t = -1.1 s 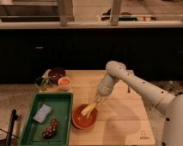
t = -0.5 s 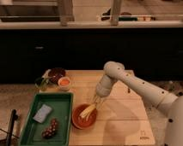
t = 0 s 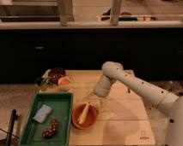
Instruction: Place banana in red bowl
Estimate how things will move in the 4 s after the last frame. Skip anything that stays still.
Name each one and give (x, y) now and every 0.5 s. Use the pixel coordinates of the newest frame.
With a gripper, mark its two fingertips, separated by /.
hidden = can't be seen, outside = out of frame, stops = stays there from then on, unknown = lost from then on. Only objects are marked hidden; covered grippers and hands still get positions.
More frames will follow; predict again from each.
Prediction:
robot's right gripper: (101, 113)/(87, 99) (101, 113)/(86, 100) (102, 113)/(87, 100) (102, 112)/(87, 99) (103, 112)/(88, 98) (103, 111)/(89, 97) (104, 110)/(90, 96) (105, 110)/(92, 96) (106, 110)/(93, 95)

